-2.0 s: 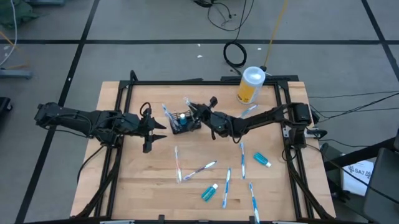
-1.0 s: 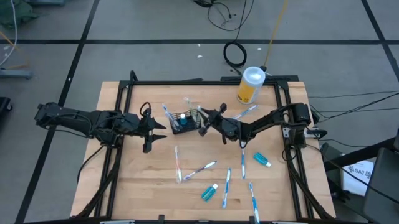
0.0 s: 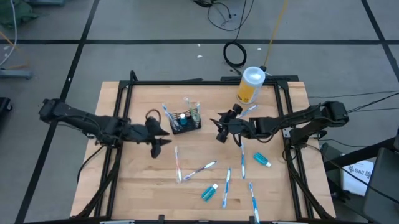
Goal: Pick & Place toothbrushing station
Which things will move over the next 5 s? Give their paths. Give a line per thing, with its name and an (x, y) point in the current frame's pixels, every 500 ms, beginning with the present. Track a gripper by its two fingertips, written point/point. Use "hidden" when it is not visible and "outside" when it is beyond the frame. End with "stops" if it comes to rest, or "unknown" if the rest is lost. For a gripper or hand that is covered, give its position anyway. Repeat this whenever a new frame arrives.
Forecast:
pink toothbrush: (178, 164) (178, 164) (178, 164) (178, 164) (175, 157) (167, 140) (160, 115) (163, 105) (164, 96) (163, 90) (172, 98)
robot's left gripper: (170, 135)/(172, 141) (173, 154)/(177, 158) (174, 154)/(179, 157) (175, 154)/(178, 155) (179, 157)/(179, 157) (174, 136)/(175, 137) (161, 108)/(161, 108) (161, 97)/(161, 97) (161, 89)/(161, 89) (160, 82)/(160, 82) (172, 90)/(173, 90)
robot's right gripper: (214, 122)/(218, 114) (214, 120)/(218, 112) (210, 112)/(215, 105) stops

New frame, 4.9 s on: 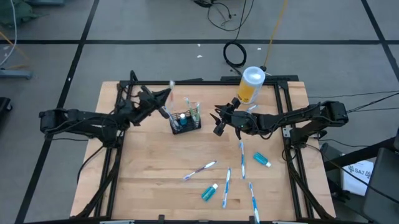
pink toothbrush: (171, 97) (175, 104) (175, 110) (174, 112) (174, 114) (174, 115) (174, 116) stops
robot's left gripper: (170, 89)/(170, 89) (175, 96)/(175, 96) (174, 102)/(174, 102) (171, 103)/(171, 104) (171, 106)/(172, 107) (171, 107)/(173, 109) (169, 101)/(176, 108) (168, 97)/(174, 103) (167, 96)/(171, 103) (165, 94)/(168, 100) (169, 102)/(172, 108)

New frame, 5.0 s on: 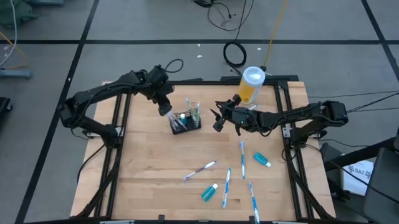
robot's left gripper: (169, 102)/(172, 108) (165, 102)/(167, 108) (166, 97)/(168, 103) (169, 101)/(172, 107) (156, 96)/(161, 101) (156, 106)/(161, 110) (156, 111)/(161, 114) (157, 111)/(161, 113) (158, 109)/(163, 109) (160, 105)/(165, 105) (161, 104)/(165, 104)
robot's right gripper: (210, 109)/(215, 102) (211, 109)/(215, 102) (211, 109)/(215, 102) (207, 118)/(211, 111) (206, 121)/(209, 114) (205, 121)/(208, 114) stops

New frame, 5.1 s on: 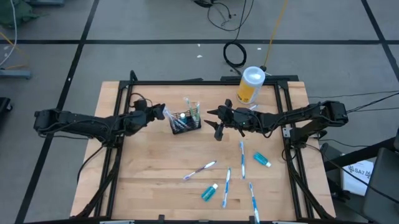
robot's left gripper: (161, 104)/(165, 104) (162, 104)/(164, 104) (163, 103)/(163, 103) (166, 100)/(166, 100) (166, 99)/(166, 99) (168, 96)/(168, 96) (174, 99)/(174, 100) (175, 102)/(176, 102) (173, 99)/(176, 103) (158, 99)/(164, 103) (155, 105)/(160, 107)

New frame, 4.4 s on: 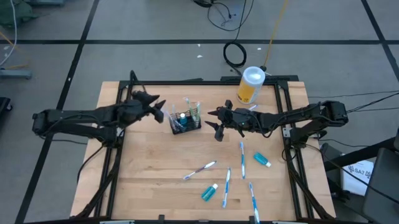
robot's left gripper: (161, 96)/(166, 100) (155, 104)/(160, 106) (158, 108)/(163, 110) (159, 108)/(161, 109) (163, 106)/(163, 106) (162, 100)/(162, 100) (168, 101)/(168, 101) (172, 103)/(172, 103) (178, 104)/(178, 104) (177, 102)/(179, 105) (181, 110)/(182, 115)

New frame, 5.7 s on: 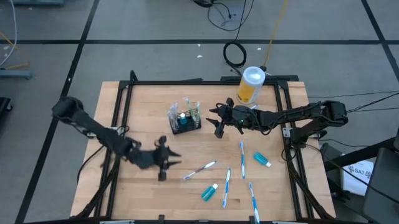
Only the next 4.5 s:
purple toothbrush: (200, 170) (200, 170) (200, 170) (202, 169) (202, 168) (192, 164) (178, 153) (174, 131) (172, 115) (172, 114)
robot's left gripper: (182, 156)/(182, 162) (182, 180)/(181, 185) (182, 177)/(182, 182) (183, 174)/(183, 179) (184, 175)/(184, 175) (180, 166)/(180, 166) (174, 145)/(174, 145) (171, 126)/(171, 126) (167, 105)/(167, 105) (169, 105)/(169, 105)
robot's right gripper: (206, 118)/(209, 111) (206, 119)/(209, 112) (205, 124)/(208, 117) (205, 124)/(208, 117) (206, 125)/(208, 117) (205, 131)/(208, 124) (205, 136)/(207, 128) stops

